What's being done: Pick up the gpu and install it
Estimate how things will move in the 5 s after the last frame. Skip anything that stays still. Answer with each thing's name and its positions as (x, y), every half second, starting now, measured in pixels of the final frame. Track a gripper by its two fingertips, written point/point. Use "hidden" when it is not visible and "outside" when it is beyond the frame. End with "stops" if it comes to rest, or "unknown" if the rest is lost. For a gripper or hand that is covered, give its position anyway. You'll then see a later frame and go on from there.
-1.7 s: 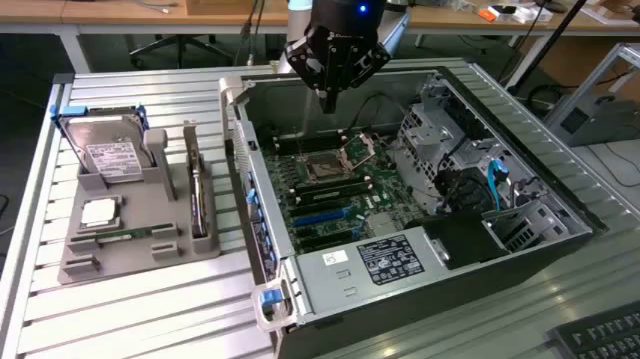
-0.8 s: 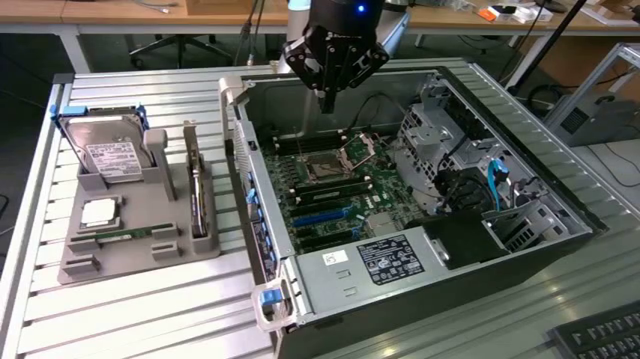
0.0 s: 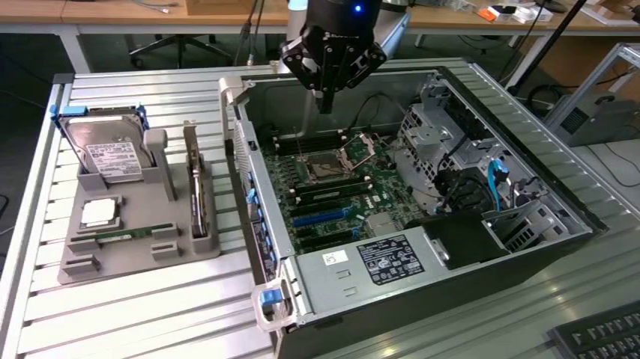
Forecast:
gripper: (323, 108)/(323, 108) (321, 108)/(320, 108) (315, 109)/(315, 109) (313, 109)/(312, 109) (312, 109)/(312, 109) (311, 109)/(311, 109) (309, 109)/(308, 109) (304, 110)/(304, 110) stops

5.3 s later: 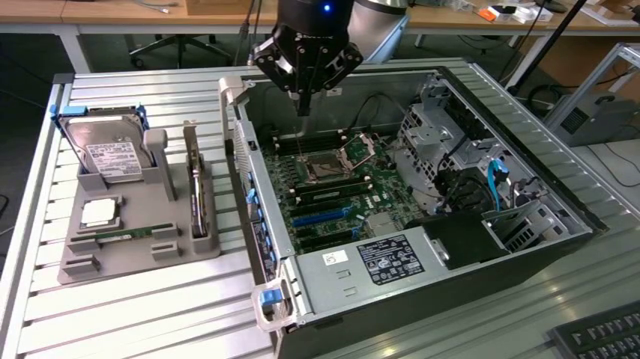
gripper: (301, 110)/(301, 110) (300, 110)/(300, 110) (299, 110)/(298, 110) (297, 111)/(296, 111) (292, 111)/(292, 111) (289, 111)/(288, 111) (285, 112)/(285, 112) (281, 112)/(281, 112) (278, 112)/(278, 112) (275, 113)/(275, 113) (273, 113)/(272, 113)

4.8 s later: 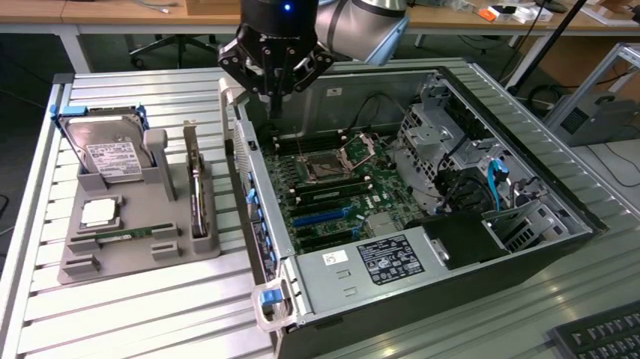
gripper: (274, 113)/(273, 113) (272, 113)/(271, 113) (270, 113)/(269, 113) (268, 113)/(268, 113) (267, 113)/(266, 113) (266, 114)/(265, 114) (264, 114)/(264, 114) (255, 115)/(254, 115) (250, 115)/(250, 115) stops

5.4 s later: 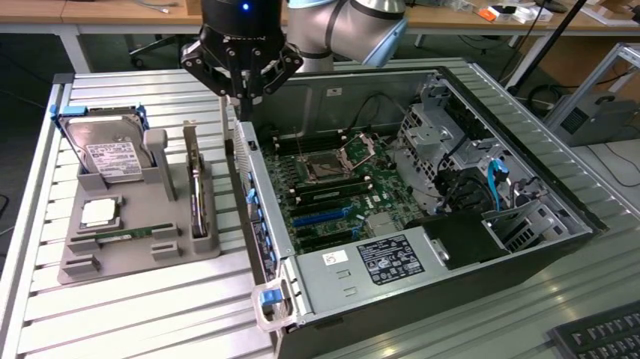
gripper: (246, 116)/(245, 116) (245, 116)/(244, 116) (244, 116)/(243, 116) (243, 116)/(242, 116) (242, 116)/(241, 116) (241, 116)/(240, 116) (240, 116)/(239, 116) (237, 116)/(237, 117) (233, 117)/(232, 117) (231, 117)/(231, 117) (227, 118)/(226, 118)

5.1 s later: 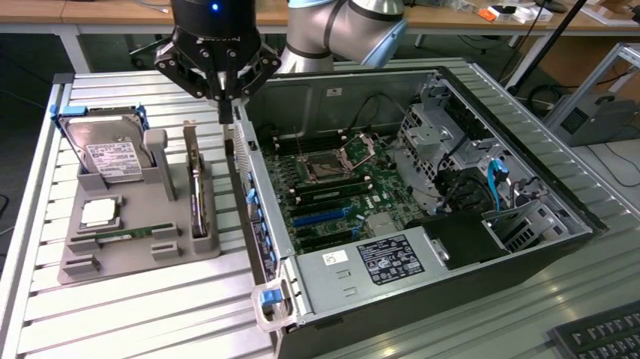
gripper: (226, 118)/(225, 118) (221, 118)/(221, 118) (219, 119)/(219, 119) (218, 119)/(218, 119) (218, 119)/(218, 119) (216, 119)/(216, 119) (212, 119)/(212, 119) (207, 120)/(207, 120) (202, 120)/(202, 120) (198, 121)/(197, 121) (193, 121)/(193, 121)

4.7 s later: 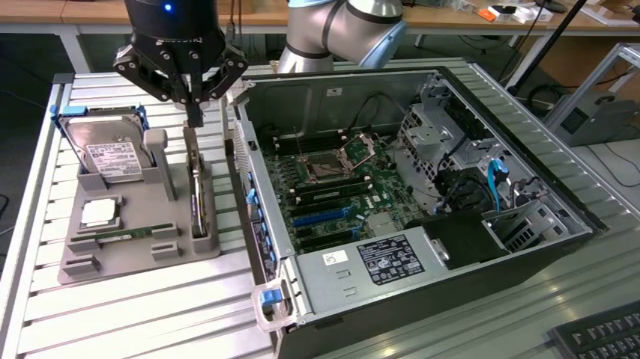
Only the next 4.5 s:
gripper: (196, 121)/(196, 121) (191, 122)/(191, 122) (184, 122)/(184, 122) (181, 123)/(180, 123) (181, 123)/(180, 123) (181, 123)/(180, 123) (191, 122)/(170, 123) (195, 121)/(166, 123) stops

